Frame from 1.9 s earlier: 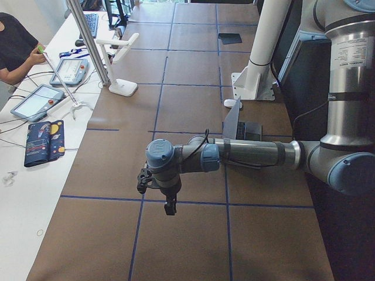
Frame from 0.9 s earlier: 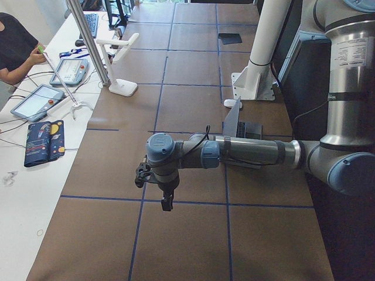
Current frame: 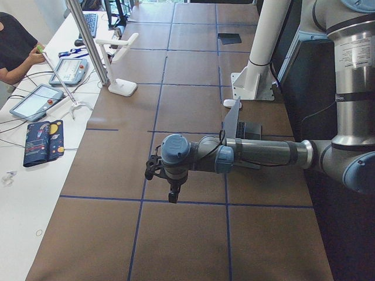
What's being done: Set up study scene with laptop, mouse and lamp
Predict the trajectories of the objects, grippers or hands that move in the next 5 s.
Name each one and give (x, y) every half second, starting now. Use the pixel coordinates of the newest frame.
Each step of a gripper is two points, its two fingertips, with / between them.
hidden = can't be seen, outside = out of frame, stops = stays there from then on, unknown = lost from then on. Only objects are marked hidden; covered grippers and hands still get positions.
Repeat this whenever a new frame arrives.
robot's left gripper: (175, 198)/(180, 177) (185, 186)/(186, 165) (199, 161)/(194, 143) (213, 139)/(204, 124) (228, 127)/(214, 116) (236, 119)/(220, 112) (243, 118)/(226, 112) (244, 120)/(227, 116) (246, 122)/(231, 118) (242, 121)/(233, 119) (226, 117)/(225, 117)

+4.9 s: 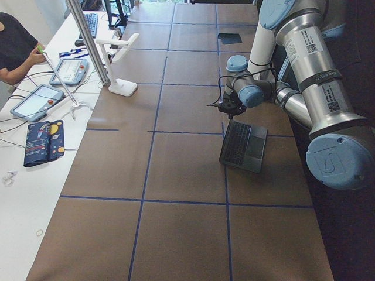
grey laptop: (241, 142) (225, 142) (208, 134) (190, 122) (177, 104) (171, 91) (171, 83) (169, 82) (167, 83) stops
robot's left gripper: (232, 118)/(230, 118) (214, 116)/(213, 115) (199, 107)/(199, 107) (183, 93)/(182, 93) (169, 73)/(168, 73) (162, 60)/(161, 60) (161, 54)/(160, 54) (157, 57)/(156, 56) (156, 58)/(156, 58) (155, 59)/(154, 59) (155, 63)/(151, 62)

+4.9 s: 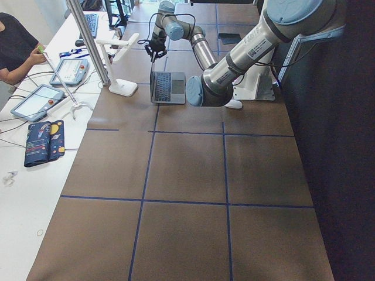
robot's left gripper: (153, 62)/(152, 62) (161, 61)/(151, 56) (173, 64)/(160, 56) (182, 74)/(170, 64) (198, 87)/(189, 76) (211, 96)/(205, 85) (218, 93)/(213, 82) stops
robot's right gripper: (192, 6)/(192, 2) (191, 6)/(191, 2) (190, 8)/(190, 4) (192, 14)/(192, 9) (201, 26)/(202, 21) (211, 30)/(212, 26) (217, 32)/(217, 29) (219, 35)/(220, 31) (220, 36)/(221, 33) (221, 36)/(221, 36) (217, 37)/(217, 37)

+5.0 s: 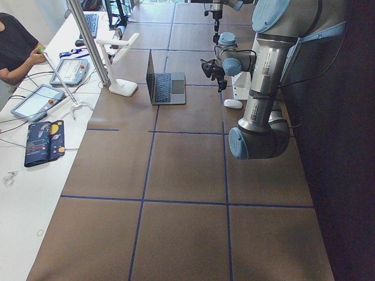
black mouse pad: (225, 41) (209, 48) (192, 54) (180, 57) (174, 59) (170, 61) stops
robot's left gripper: (219, 92)/(213, 81) (219, 92)/(213, 81) (219, 93)/(213, 82) (217, 93)/(211, 82) (219, 94)/(213, 84) (223, 101)/(219, 91) (229, 103)/(227, 93) (231, 106)/(232, 96) stops
robot's right gripper: (216, 37)/(216, 37) (202, 42)/(202, 42) (184, 47)/(184, 47) (168, 51)/(168, 51) (164, 53)/(164, 53) (163, 55)/(163, 55) (162, 55)/(163, 55) (159, 53)/(163, 51) (157, 44)/(163, 42) stops

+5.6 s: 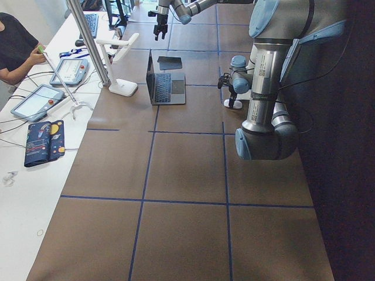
white computer mouse: (233, 104) (233, 104) (233, 104) (232, 103) (224, 94) (215, 84) (205, 74) (196, 65) (184, 62) (175, 59) (172, 59)
robot's left gripper: (231, 108)/(235, 98) (231, 108)/(235, 99) (232, 109)/(235, 101) (231, 108)/(234, 102) (226, 100)/(228, 94) (215, 89)/(217, 82) (205, 79)/(207, 73) (196, 70)/(198, 64) (184, 64)/(185, 58) (175, 63)/(176, 57) (172, 63)/(173, 57)
robot's right gripper: (157, 42)/(163, 40) (157, 41)/(163, 40) (157, 41)/(163, 39) (157, 41)/(163, 39) (157, 40)/(163, 39) (157, 34)/(163, 33) (159, 29)/(165, 29) (161, 29)/(166, 28) stops

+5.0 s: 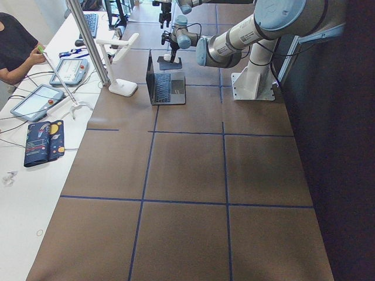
robot's left gripper: (172, 63)/(173, 57) (171, 64)/(172, 58) (174, 64)/(175, 59) (175, 63)/(176, 55) (174, 57)/(176, 49) (174, 54)/(176, 45) (175, 60)/(176, 50) (171, 74)/(173, 63) (162, 91)/(166, 79) (146, 120)/(152, 107) (148, 170)/(157, 154)
robot's right gripper: (162, 30)/(167, 28) (163, 31)/(168, 29) (163, 31)/(168, 29) (163, 31)/(168, 29) (163, 30)/(168, 29) (162, 26)/(167, 25) (161, 22)/(166, 21) (162, 16)/(166, 15) (168, 13)/(169, 9) (173, 8)/(172, 3) (177, 5)/(177, 1)

